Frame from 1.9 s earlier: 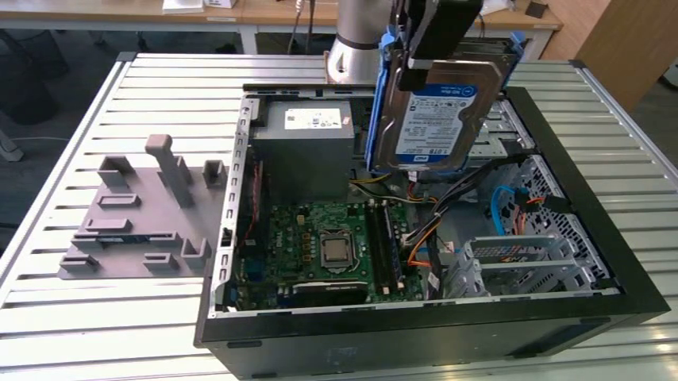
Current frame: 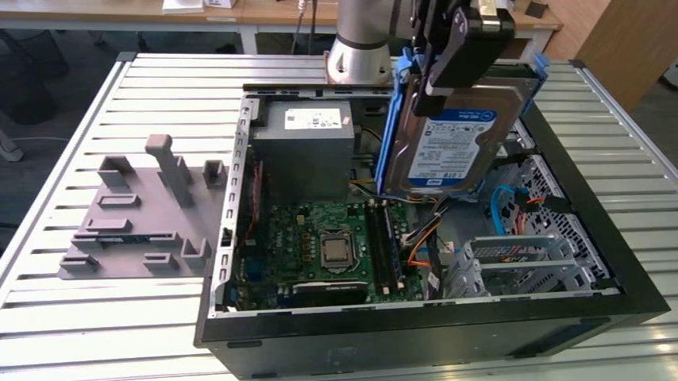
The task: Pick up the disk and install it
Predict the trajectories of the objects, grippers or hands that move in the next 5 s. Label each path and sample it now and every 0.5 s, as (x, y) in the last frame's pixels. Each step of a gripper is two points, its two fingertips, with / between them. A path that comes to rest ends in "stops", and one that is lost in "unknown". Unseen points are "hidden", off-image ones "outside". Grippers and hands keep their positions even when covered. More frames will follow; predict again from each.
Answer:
hard disk in blue caddy: (456, 132) (464, 135) (473, 138) (478, 143) (483, 150) (487, 156) (494, 161) (500, 165) (507, 170) (514, 174) (522, 179)
gripper: (415, 93)/(421, 113) (424, 97)/(430, 118) (434, 100)/(441, 121) (438, 107)/(446, 129) (442, 113)/(450, 136) (446, 121)/(454, 144) (454, 124)/(462, 148) (461, 127)/(470, 151) (465, 134)/(474, 158) (469, 141)/(479, 166) (482, 144)/(493, 169)

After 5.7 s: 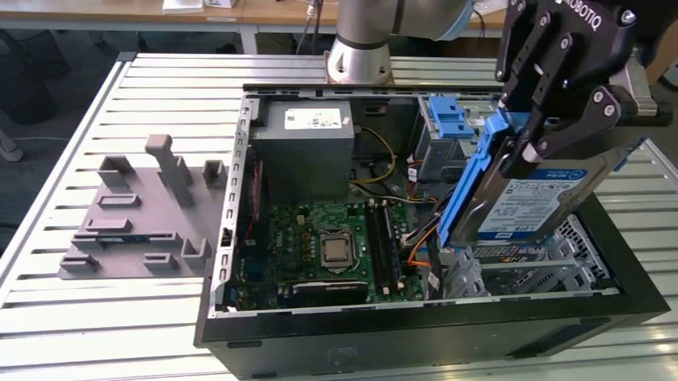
hard disk in blue caddy: (532, 185) (537, 186) (542, 186) (548, 187) (553, 188) (558, 189) (564, 190) (565, 193) (566, 195) stops
gripper: (497, 148)/(509, 173) (504, 149)/(517, 174) (510, 150)/(523, 175) (516, 151)/(529, 176) (525, 151)/(538, 176) (531, 153)/(545, 178) (536, 155)/(550, 180) (539, 157)/(553, 182) (539, 160)/(553, 184) stops

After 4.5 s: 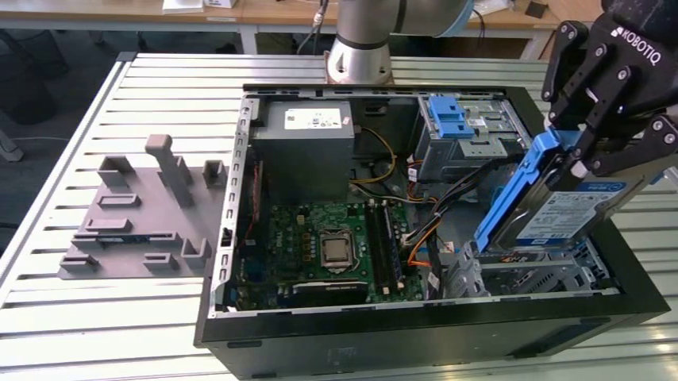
hard disk in blue caddy: (567, 197) (566, 198) (565, 200) (563, 202) (561, 204) (560, 206) (558, 208) (555, 211) (552, 215) (549, 219) (546, 222)
gripper: (540, 161)/(554, 185) (539, 164)/(553, 188) (539, 165)/(552, 190) (537, 167)/(550, 192) (535, 169)/(548, 194) (532, 172)/(545, 196) (531, 175)/(543, 199) (528, 179)/(540, 203) (525, 183)/(537, 207) (522, 186)/(534, 210) (520, 190)/(531, 214)

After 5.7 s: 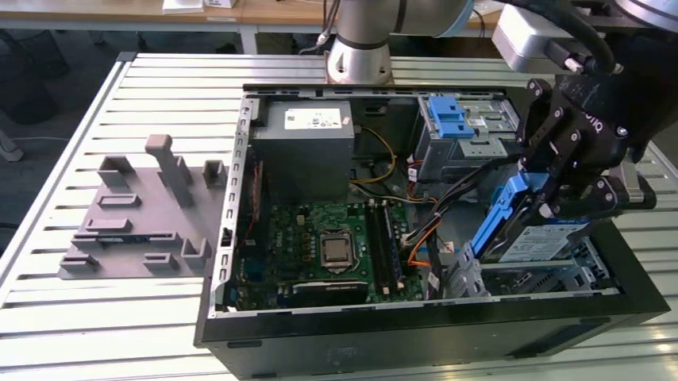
hard disk in blue caddy: (542, 228) (539, 232) (534, 239) (526, 249) (518, 258) (510, 268) stops
gripper: (515, 196)/(526, 220) (511, 201)/(522, 225) (508, 206)/(517, 229) (504, 210)/(514, 234) (501, 211)/(513, 240) (501, 217)/(509, 237) (503, 226)/(505, 231) (504, 229)/(504, 229) (504, 229)/(504, 229) (507, 229)/(507, 229) (512, 229)/(512, 229)

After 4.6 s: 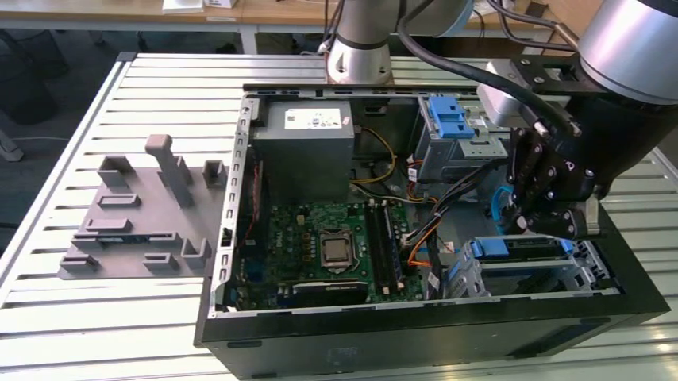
gripper: (508, 229)/(508, 229) (514, 229)/(514, 229) (521, 228)/(521, 229) (530, 228)/(530, 228) (538, 228)/(539, 228) (545, 227)/(546, 228) (552, 226)/(552, 227) (556, 224)/(556, 225) (557, 221)/(557, 221) (555, 217)/(555, 218) (554, 215)/(554, 215)

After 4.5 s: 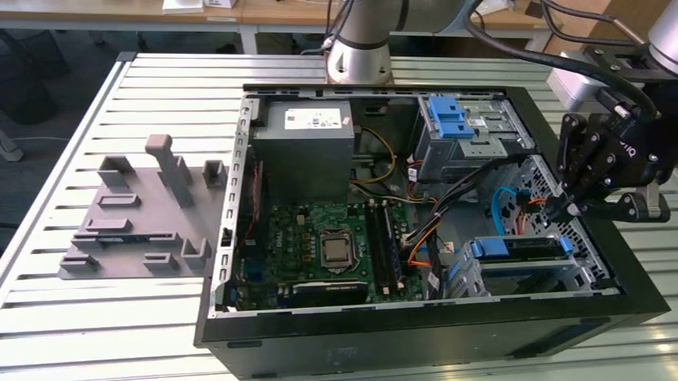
gripper: (555, 217)/(555, 218) (554, 215)/(554, 215) (553, 213)/(553, 214) (553, 210)/(553, 211) (551, 208)/(551, 208) (550, 205)/(550, 206) (550, 202)/(550, 203) (548, 200)/(548, 200) (549, 199)/(549, 200) (550, 198)/(550, 198) (550, 194)/(552, 199)

